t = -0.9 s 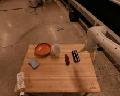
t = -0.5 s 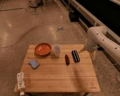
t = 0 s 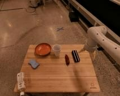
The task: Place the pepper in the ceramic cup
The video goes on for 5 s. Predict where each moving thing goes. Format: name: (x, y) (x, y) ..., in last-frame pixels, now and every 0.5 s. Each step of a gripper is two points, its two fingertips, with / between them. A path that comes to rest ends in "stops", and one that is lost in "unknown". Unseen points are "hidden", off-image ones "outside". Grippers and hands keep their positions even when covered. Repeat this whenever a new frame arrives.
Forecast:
dark red pepper: (67, 60) (67, 60) (67, 60) (67, 60) (67, 60) (67, 60) (67, 60) (67, 60) (67, 60) (67, 60) (66, 57)
robot's right gripper: (91, 59)/(78, 53) (91, 59)/(78, 53) (91, 59)/(78, 53) (88, 60)/(75, 55) (77, 61)/(64, 58) (71, 59)/(59, 57) (70, 59)/(58, 57) (70, 59)/(59, 58) (70, 59)/(59, 58) (68, 59)/(62, 59) (65, 56)/(65, 56)

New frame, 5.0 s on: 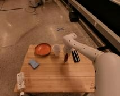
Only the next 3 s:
dark red pepper: (66, 57) (64, 51) (60, 48) (58, 46) (58, 45) stops
robot's right gripper: (65, 56)/(65, 56) (63, 49)/(62, 49) (59, 46)/(58, 46) (57, 43)/(57, 43) (57, 42)/(56, 42) (60, 43)/(53, 41) (63, 43)/(53, 40)

